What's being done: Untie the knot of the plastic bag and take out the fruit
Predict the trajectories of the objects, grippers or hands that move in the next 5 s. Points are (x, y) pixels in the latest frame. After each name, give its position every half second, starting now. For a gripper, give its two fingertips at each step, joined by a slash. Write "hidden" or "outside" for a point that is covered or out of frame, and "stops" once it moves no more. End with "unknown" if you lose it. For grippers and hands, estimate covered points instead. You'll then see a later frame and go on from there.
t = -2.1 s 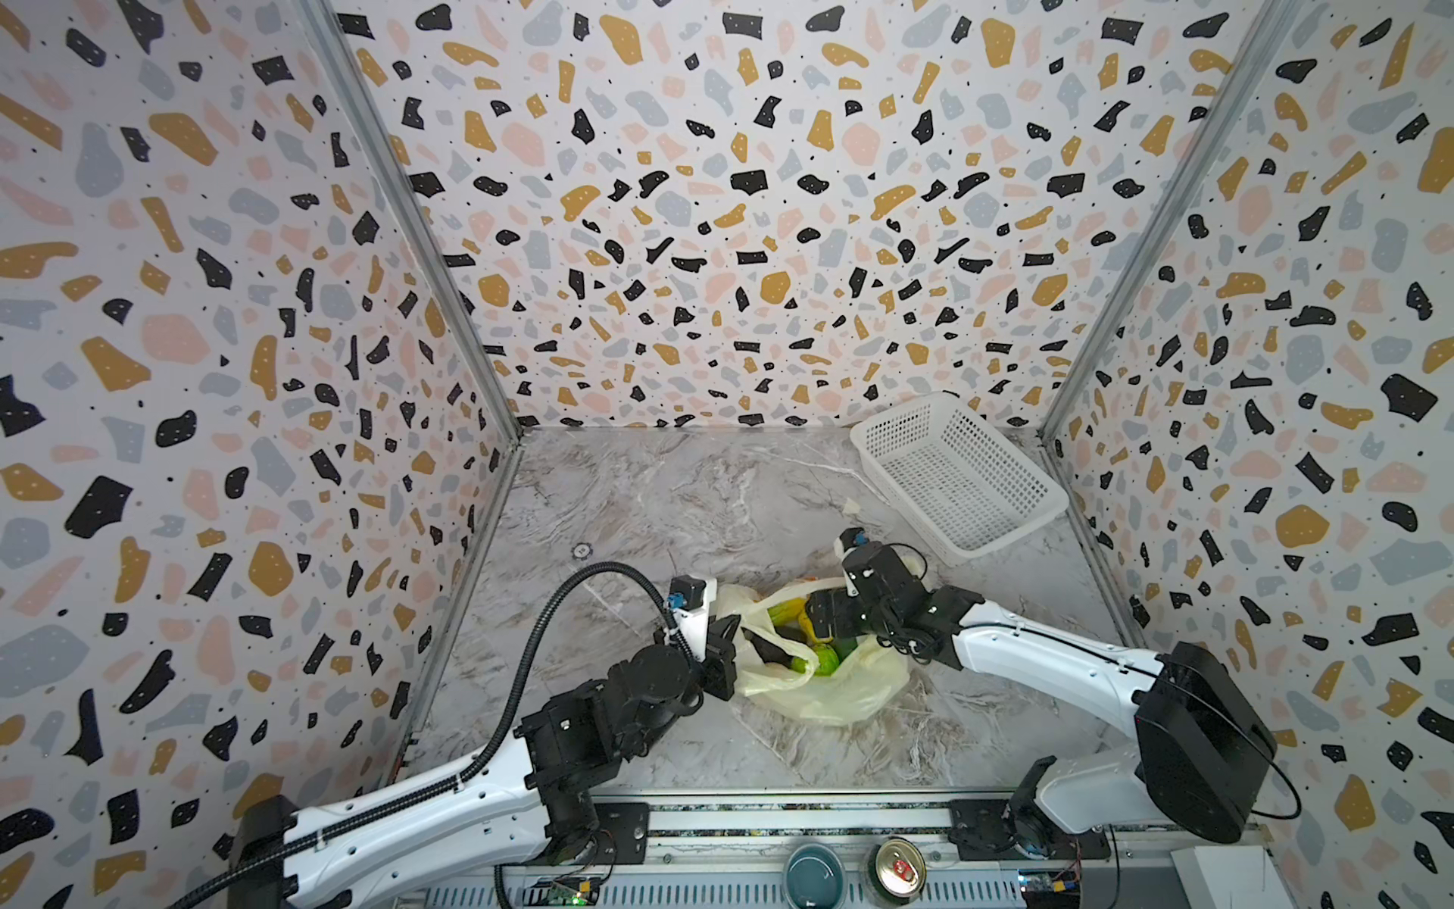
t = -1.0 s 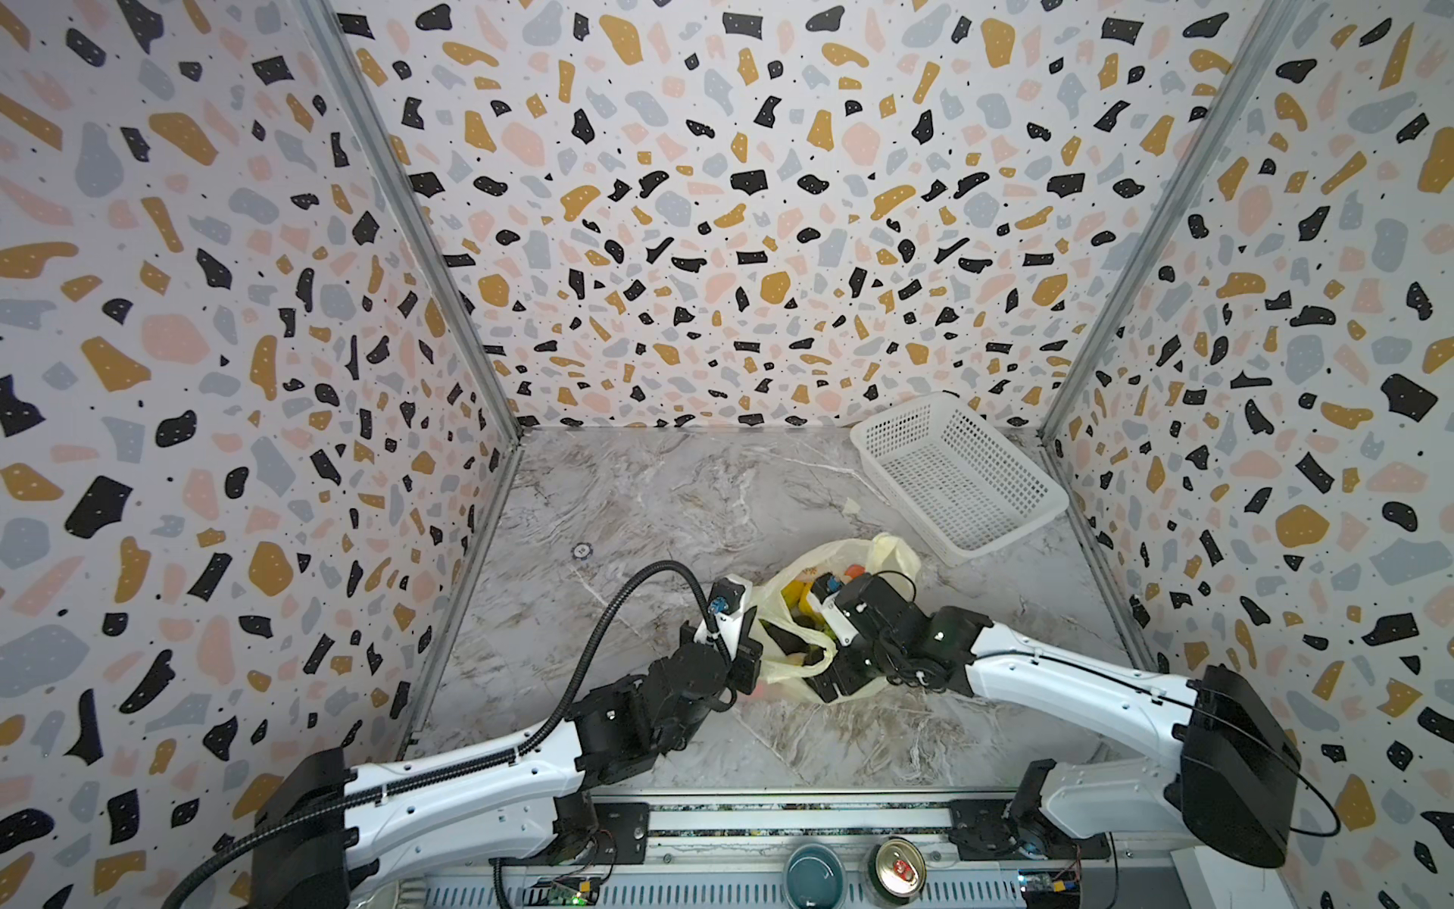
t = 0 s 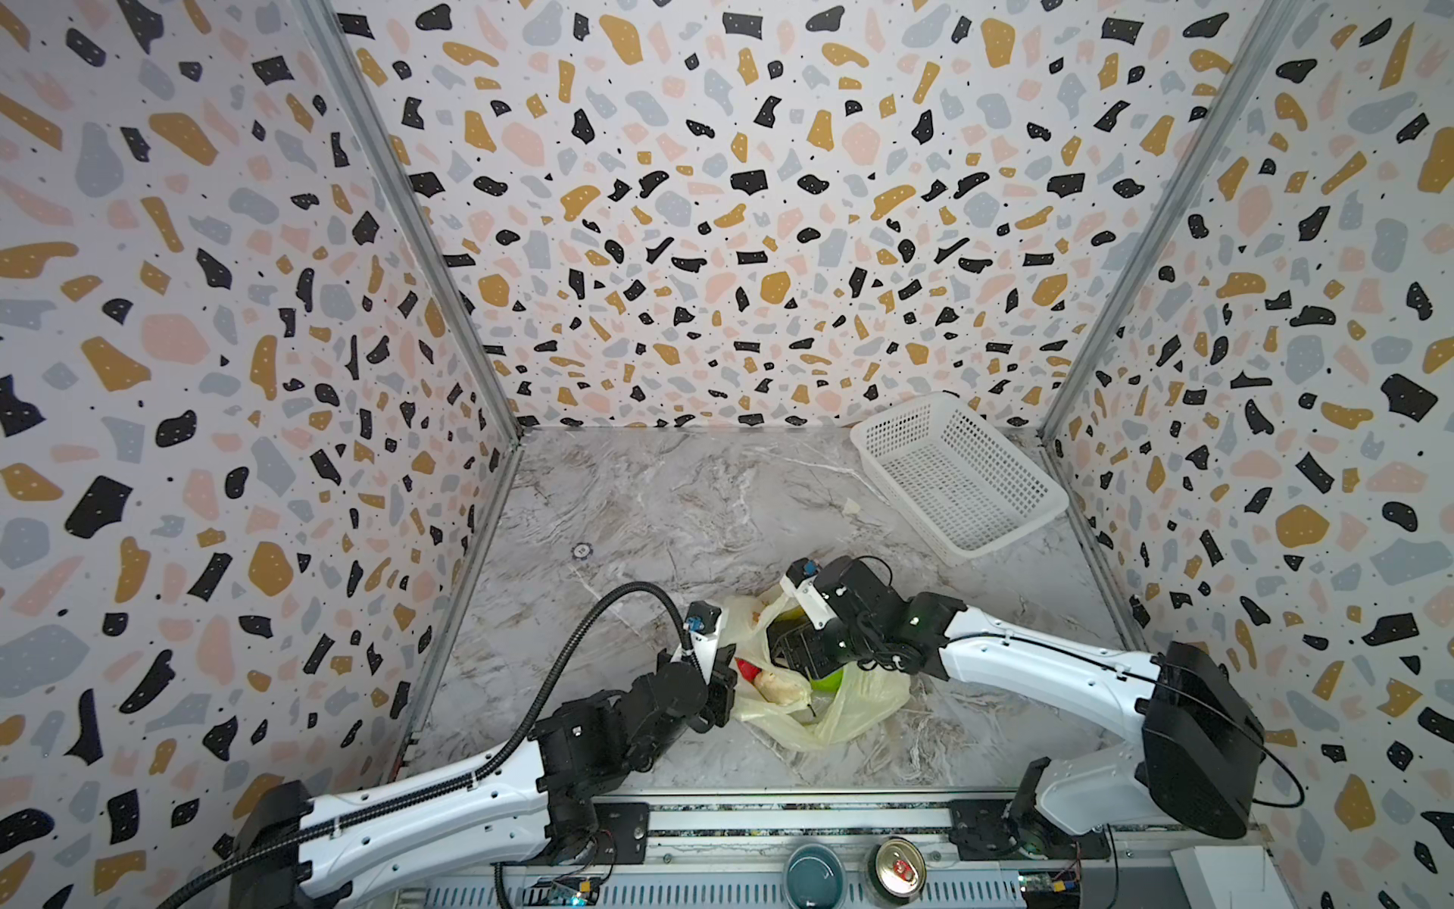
bright green bumpy fruit: (827, 677) hidden (813, 702) (809, 673) (822, 670) (822, 675) (816, 677) (795, 657) (800, 648) stops
yellow lemon: hidden hidden hidden (829, 645) hidden (829, 614) hidden (834, 614) hidden hidden hidden
right gripper: (770, 645)/(795, 677) (745, 700)/(768, 720) (740, 707)/(773, 730) (763, 636)/(786, 666) (784, 639)/(813, 666) (811, 714)/(841, 741) (800, 723)/(827, 752) (779, 704)/(804, 732) (788, 673)/(816, 707) (777, 654)/(804, 691) (769, 651)/(800, 689)

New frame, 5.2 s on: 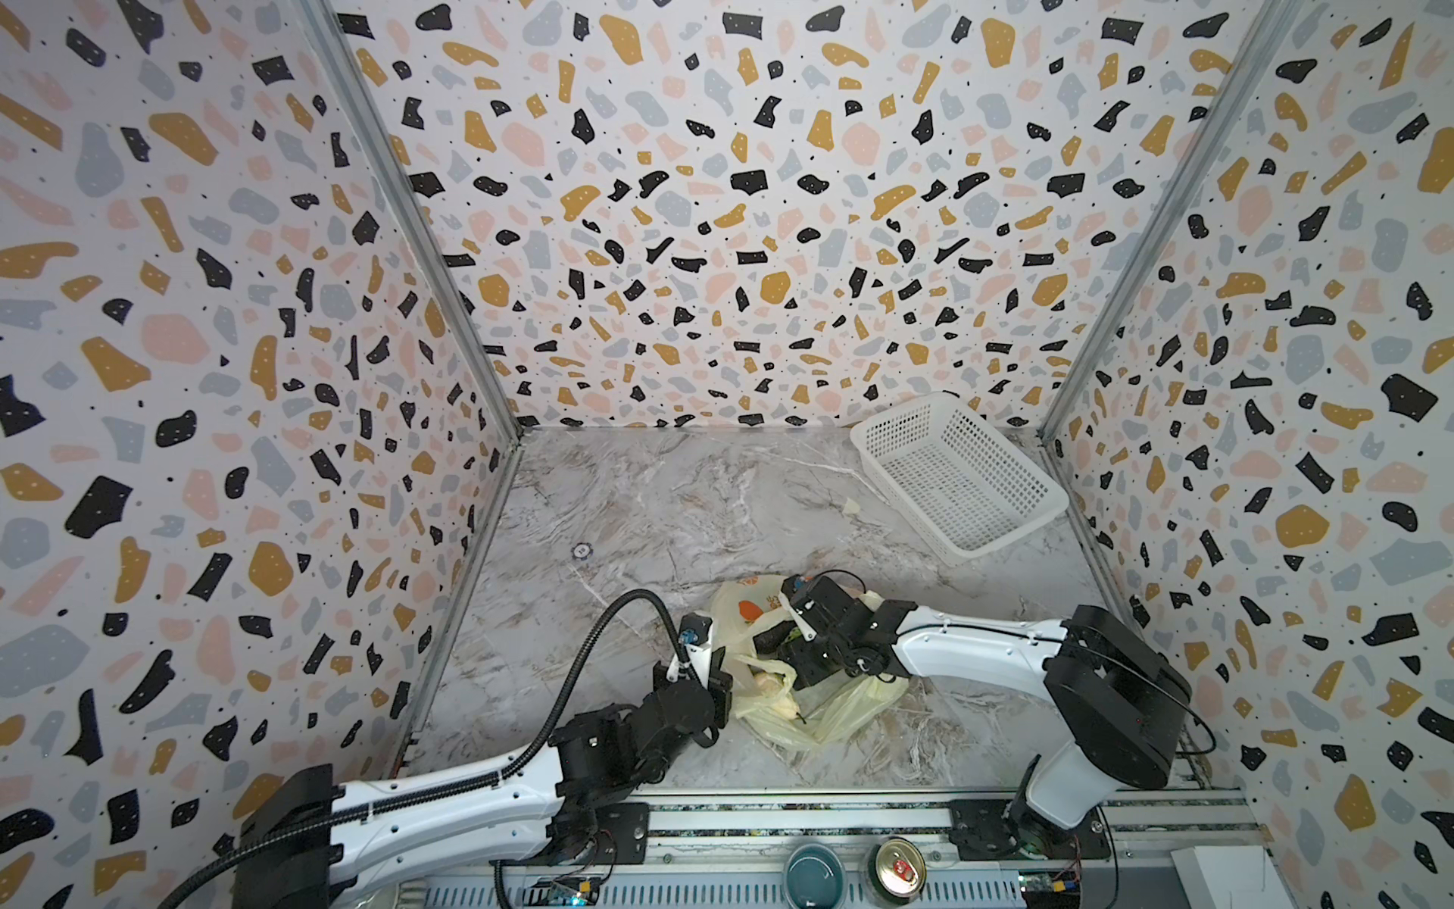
bright green bumpy fruit: (800, 639) (804, 637) (840, 590) (881, 537) (921, 484) (930, 487) (933, 498) stops
right gripper: (766, 650)/(797, 689) (787, 656)/(809, 691) (825, 603)/(844, 638) (864, 541)/(882, 578) (903, 479)/(920, 517) (919, 471)/(927, 507) (930, 473)/(929, 505) (900, 475)/(911, 507) (828, 553)/(863, 586) (797, 649)/(836, 682) (803, 686)/(838, 718)

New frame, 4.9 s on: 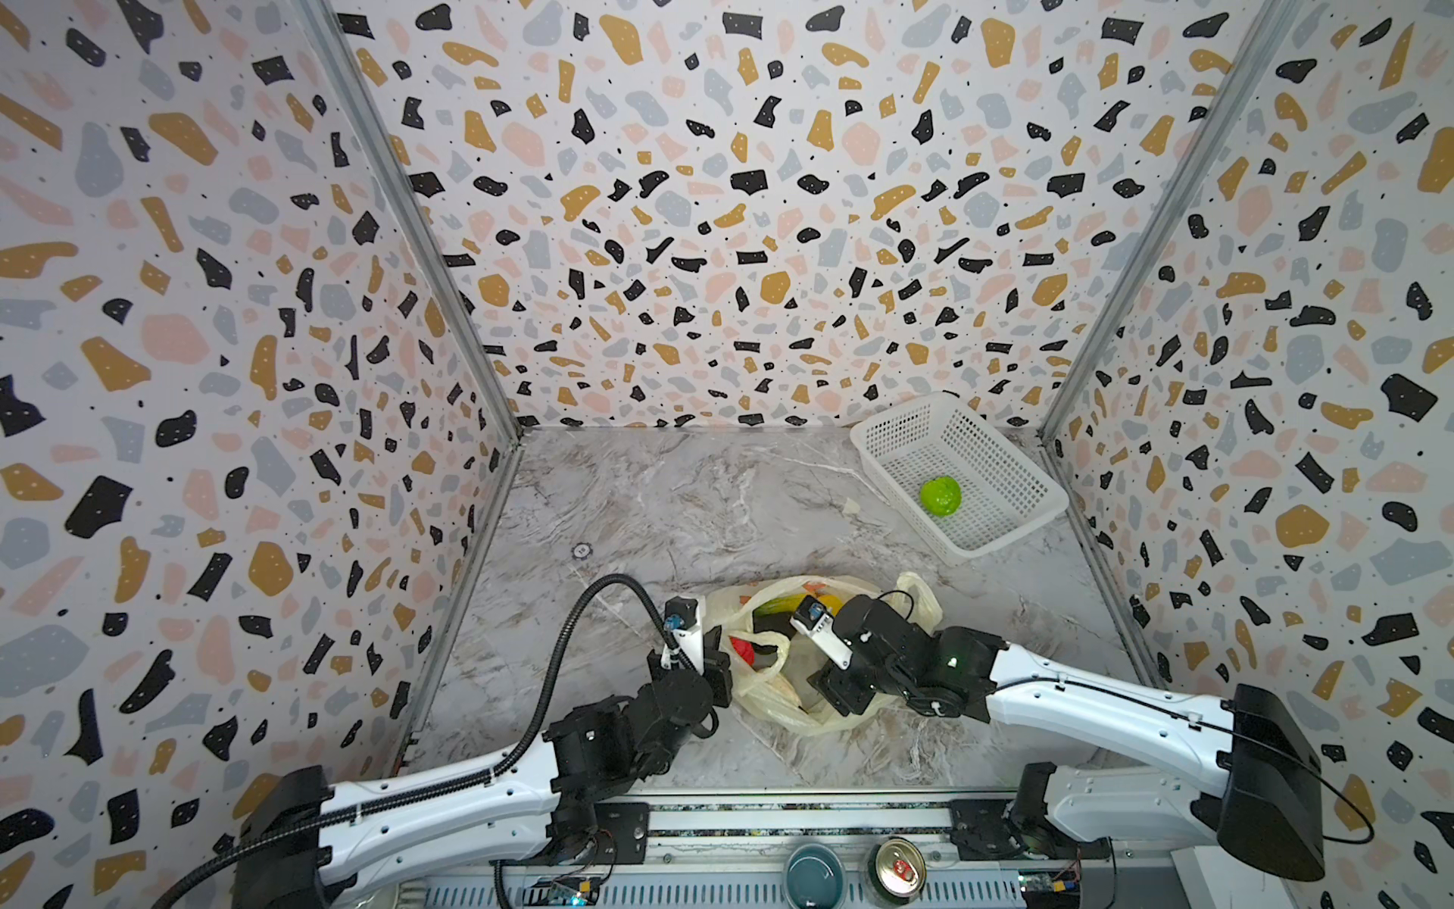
dark brown avocado: (772, 625) (772, 627) (775, 650) (775, 654) (773, 644) (771, 630) (771, 625) (772, 625) (774, 624) (777, 623) (798, 640)
right gripper: (807, 679)/(843, 714) (793, 702)/(825, 729) (754, 648)/(779, 675) (749, 651)/(775, 681) (749, 640)/(776, 669) (751, 624)/(777, 654) (750, 621)/(769, 651) (747, 624)/(754, 656) (748, 621)/(757, 652) (754, 616)/(774, 646) (773, 635)/(799, 672)

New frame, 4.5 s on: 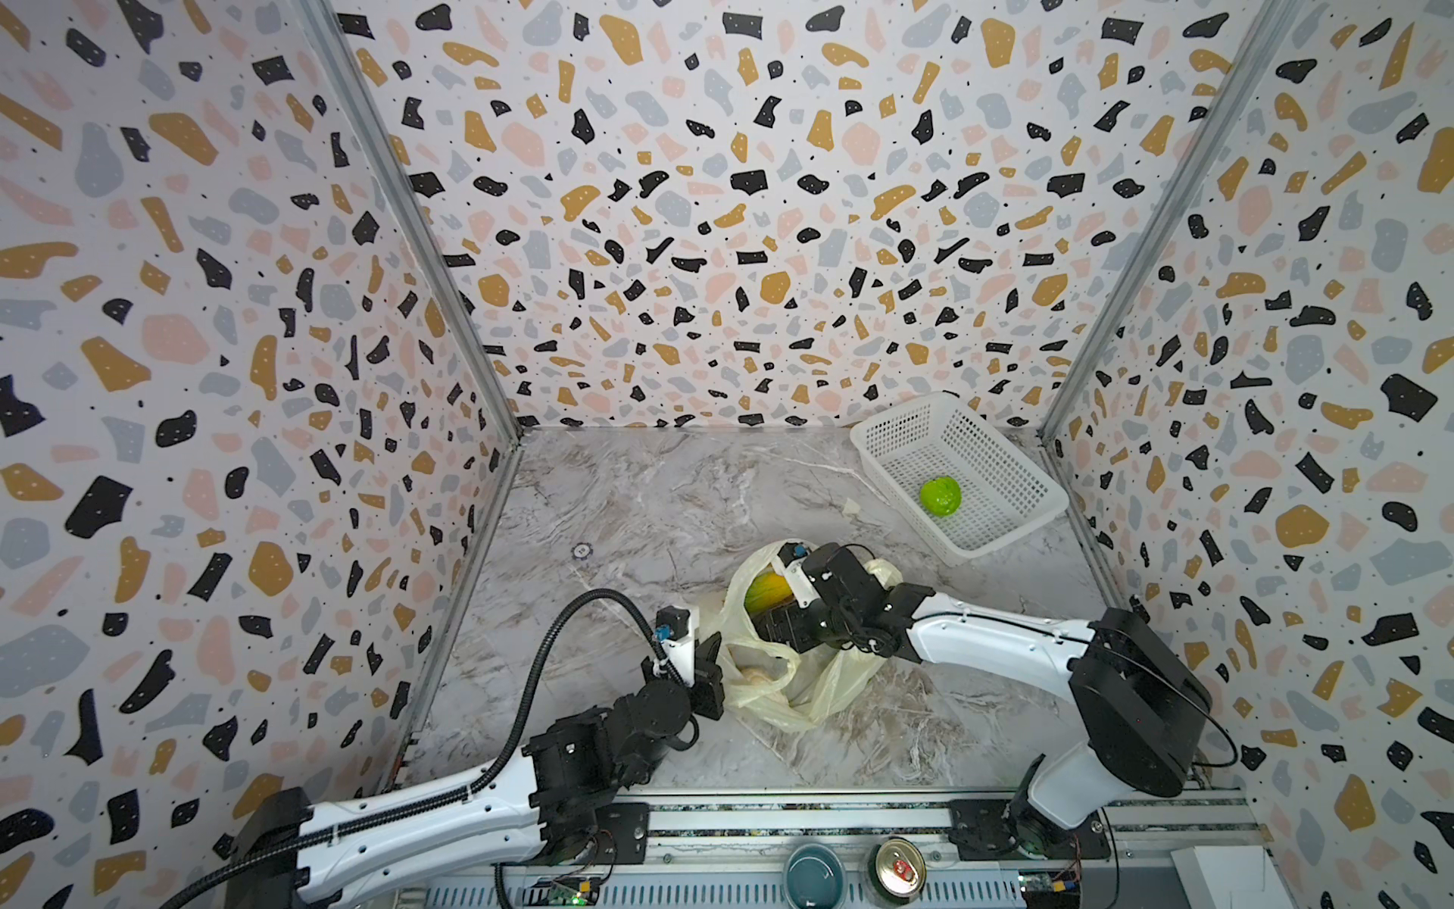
dark brown avocado: (777, 623) (799, 641) (814, 596) (850, 526) (919, 482) (970, 498) (976, 522) stops
right gripper: (754, 616)/(775, 645) (774, 636)/(801, 673) (793, 587)/(812, 622) (833, 514)/(854, 553) (905, 467)/(917, 506) (958, 468)/(953, 499) (959, 455)/(953, 486) (917, 459)/(928, 495) (827, 519)/(867, 554) (761, 608)/(805, 638) (773, 646)/(805, 678)

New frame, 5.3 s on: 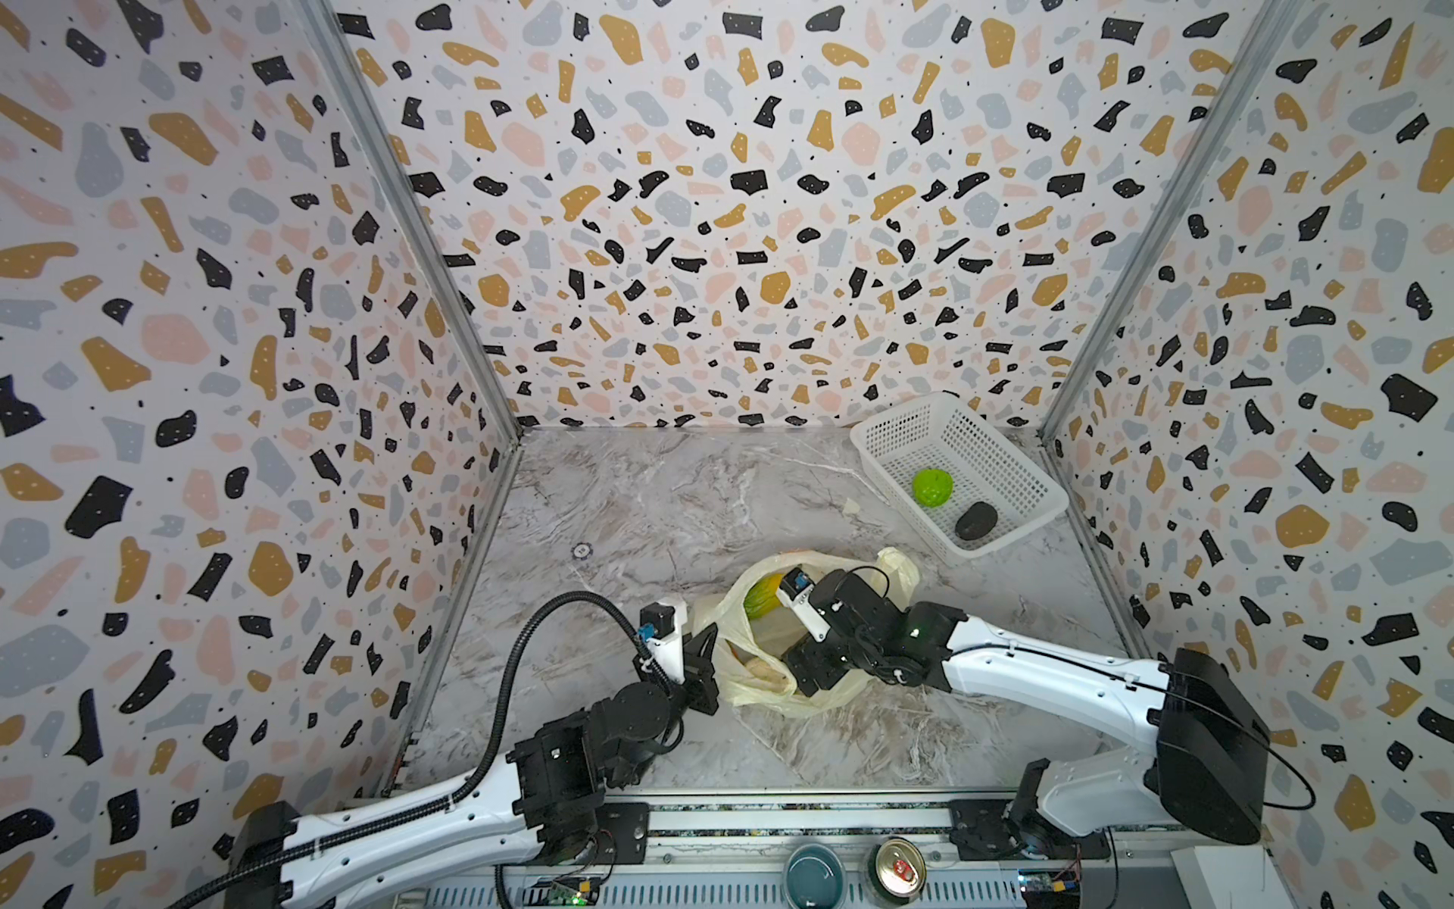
beige pear: (763, 673) (761, 673) (763, 665) (764, 663) (770, 657) (793, 618) (788, 614) (818, 537) (923, 460) (966, 464) (961, 477)
right gripper: (782, 661)/(809, 695) (768, 670)/(793, 707) (741, 645)/(761, 671) (743, 645)/(763, 672) (753, 645)/(775, 671) (779, 629)/(804, 661) (772, 634)/(802, 664) (792, 558)/(830, 593) (894, 471)/(918, 507) (948, 445)/(945, 476) (950, 442)/(944, 471)

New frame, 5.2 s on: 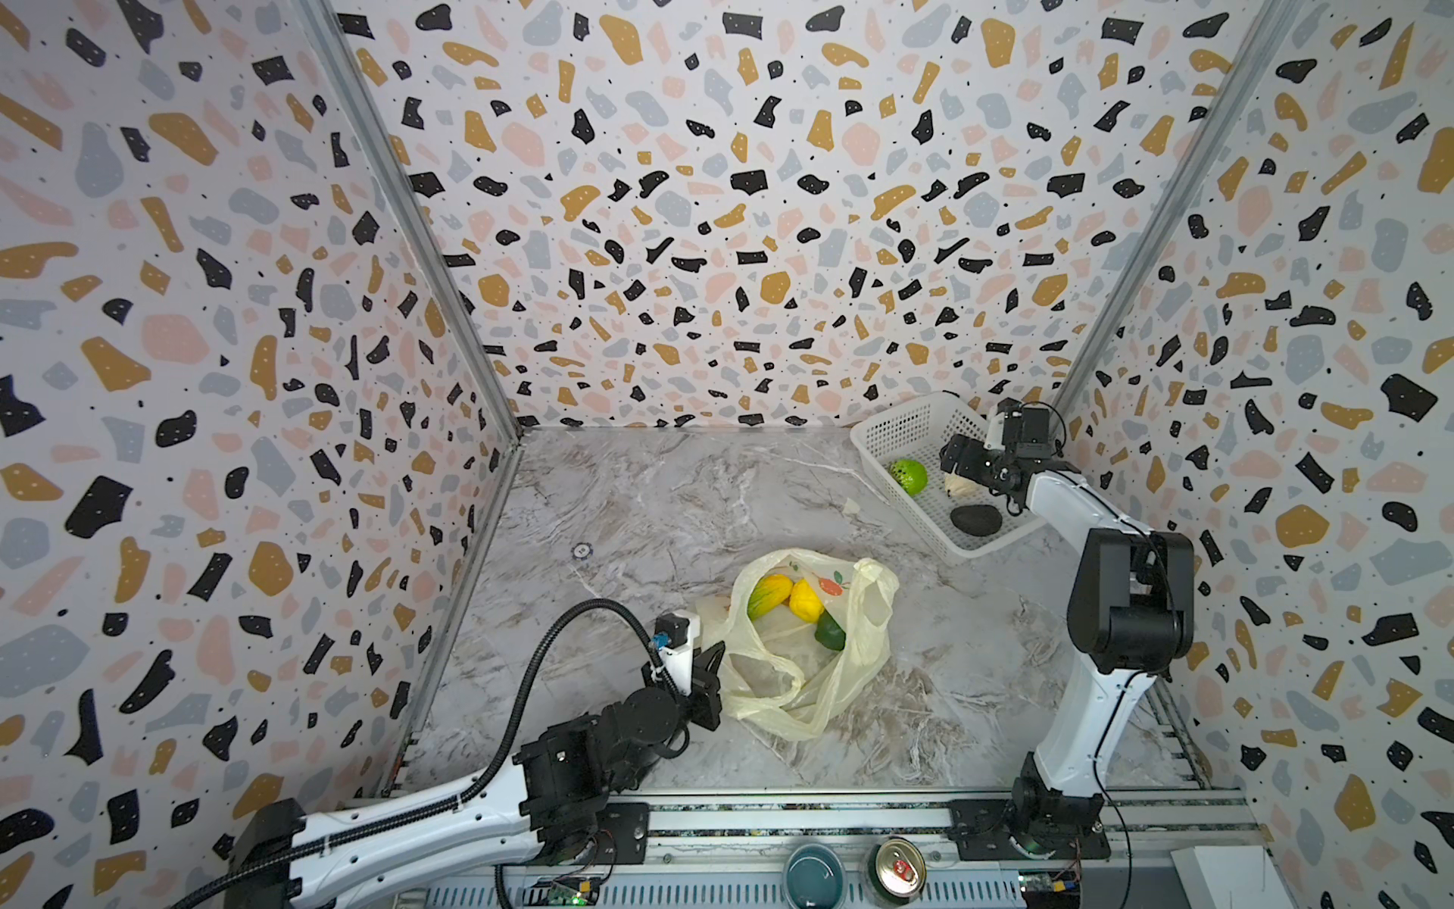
right gripper: (947, 441)/(943, 470) (875, 464)/(900, 495) (800, 534)/(843, 568) (770, 611)/(813, 643) (772, 645)/(805, 677) (775, 679)/(797, 711) (727, 664)/(757, 698) (718, 659)/(741, 687) stops

